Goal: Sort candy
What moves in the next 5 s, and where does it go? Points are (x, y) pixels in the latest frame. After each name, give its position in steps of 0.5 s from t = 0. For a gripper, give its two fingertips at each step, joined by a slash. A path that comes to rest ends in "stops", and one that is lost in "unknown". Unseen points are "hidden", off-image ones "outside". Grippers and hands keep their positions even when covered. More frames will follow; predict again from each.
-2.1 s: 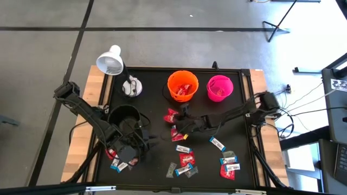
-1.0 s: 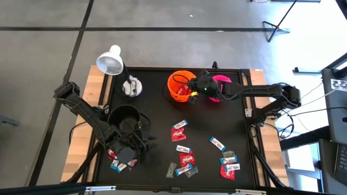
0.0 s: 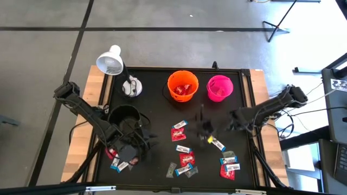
red candy packet: (178, 134) (178, 134) (178, 134) (178, 134) (179, 134) (180, 130) (182, 107) (184, 88) stops
left gripper: (158, 136)/(158, 143) (159, 136)/(158, 144) (160, 136)/(158, 144) (161, 136)/(158, 145) (161, 136)/(157, 145) (161, 136)/(156, 146) (161, 136)/(156, 146) (161, 137)/(156, 146) (162, 138)/(156, 147) (162, 144)/(156, 153) (155, 155)/(155, 163)
right gripper: (189, 128)/(190, 138) (184, 129)/(185, 139) (180, 130)/(179, 140) (177, 130)/(177, 140) (178, 132)/(178, 138) (179, 128)/(179, 132) (182, 105)/(182, 109) (185, 86)/(185, 91) (188, 88)/(187, 96) (191, 112)/(189, 121) (192, 128)/(192, 135)

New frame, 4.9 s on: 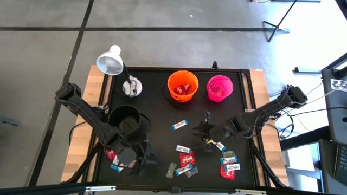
reddish candy in clear wrapper: (132, 164) hidden hidden hidden hidden hidden hidden (162, 151) (167, 141) (171, 135) (171, 135)
left gripper: (157, 155)/(157, 163) (146, 156)/(148, 164) (136, 156)/(139, 166) (132, 158)/(135, 166) (132, 159)/(134, 165) (132, 161)/(134, 164) (143, 157)/(145, 159) (155, 153)/(157, 155) (165, 141)/(167, 144) (169, 136)/(170, 138) (168, 135)/(170, 138)
right gripper: (192, 128)/(192, 135) (192, 129)/(192, 135) (192, 129)/(192, 135) (192, 129)/(192, 135) (192, 129)/(192, 135) (192, 129)/(192, 135) (190, 132)/(189, 138) (187, 135)/(186, 141) (179, 135)/(179, 140) (174, 132)/(174, 138) (174, 132)/(174, 138)

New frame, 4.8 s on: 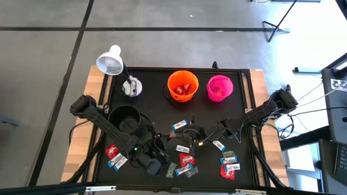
reddish candy in clear wrapper: (171, 135) (171, 133) (169, 139) (166, 149) (165, 150) (165, 149) (166, 148) (168, 142) (186, 113) (210, 87) (219, 83)
left gripper: (169, 136)/(170, 139) (167, 133)/(170, 137) (164, 135)/(168, 140) (155, 143)/(162, 146) (146, 144)/(152, 148) (135, 139)/(141, 143) (132, 137)/(138, 142) (133, 137)/(139, 142) (133, 137)/(139, 142) (133, 137)/(140, 141) (135, 135)/(141, 140)
right gripper: (173, 133)/(173, 138) (174, 132)/(174, 138) (178, 127)/(178, 132) (181, 130)/(180, 136) (174, 142)/(174, 150) (167, 146)/(167, 153) (166, 147)/(166, 152) (169, 142)/(169, 145) (187, 113)/(186, 117) (211, 87)/(210, 91) (222, 87)/(222, 91)

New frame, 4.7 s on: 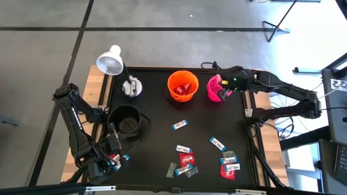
reddish candy in clear wrapper: (219, 80) (219, 84) (218, 89) stops
left gripper: (133, 136)/(140, 141) (136, 134)/(141, 139) (139, 132)/(143, 137) (141, 132)/(144, 136) (141, 132)/(144, 136) stops
right gripper: (219, 81)/(219, 84) (224, 91)/(224, 96) (229, 101)/(229, 107) (228, 115)/(227, 122) (221, 132)/(220, 140) (216, 142)/(216, 151) (215, 142)/(217, 150) (215, 143)/(216, 149) (216, 144)/(216, 149) (216, 145)/(215, 149) (212, 144)/(211, 148)

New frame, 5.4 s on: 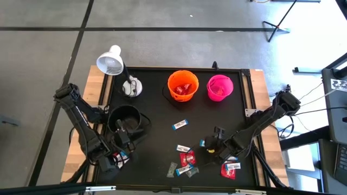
white and blue candy bar: (208, 145) (199, 140) (194, 135) (192, 132) (192, 132) (192, 132) (191, 131) (189, 130) (159, 120) (130, 117) (126, 117)
left gripper: (144, 130)/(147, 135) (158, 129)/(159, 136) (177, 132)/(177, 140) (188, 130)/(186, 139) (190, 130)/(186, 138) (191, 129)/(186, 137) (190, 128)/(189, 131) (187, 128)/(187, 131) (157, 119)/(157, 121) (130, 115)/(129, 118) (126, 113)/(126, 118)
right gripper: (209, 144)/(208, 147) (202, 139)/(201, 143) (200, 135)/(199, 139) (198, 132)/(197, 136) (198, 132)/(197, 136) (198, 132)/(197, 135) (197, 131)/(196, 135) (192, 128)/(191, 135) (199, 131)/(198, 137) (202, 129)/(201, 134) (203, 130)/(203, 136)

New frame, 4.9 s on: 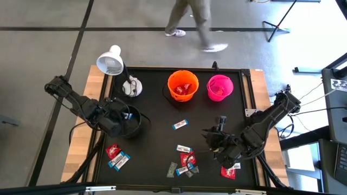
white and blue candy bar: (125, 115) (132, 123) hidden hidden hidden hidden hidden hidden hidden (132, 123) (132, 123)
white and blue candy bar: (233, 166) (233, 166) hidden hidden hidden hidden hidden hidden (213, 156) (192, 150) (184, 151)
red candy packet: (228, 171) (228, 171) (228, 171) (228, 171) (228, 171) (229, 170) hidden hidden hidden (231, 165) (231, 165)
left gripper: (125, 113)/(124, 118) (128, 111)/(132, 120) (141, 120)/(142, 127) (147, 125)/(146, 131) (148, 128)/(147, 134) (150, 129)/(147, 135) (150, 129)/(147, 135) (151, 128)/(148, 135) (152, 129)/(150, 136) (167, 138)/(167, 147) (177, 144)/(176, 155)
right gripper: (202, 129)/(202, 135) (206, 134)/(206, 140) (220, 147)/(218, 157) (227, 157)/(225, 168) (229, 161)/(228, 170) (230, 162)/(229, 169) (230, 162)/(229, 167) (227, 160)/(227, 165) (216, 154)/(216, 158) (195, 147)/(195, 152) (187, 149)/(187, 153)

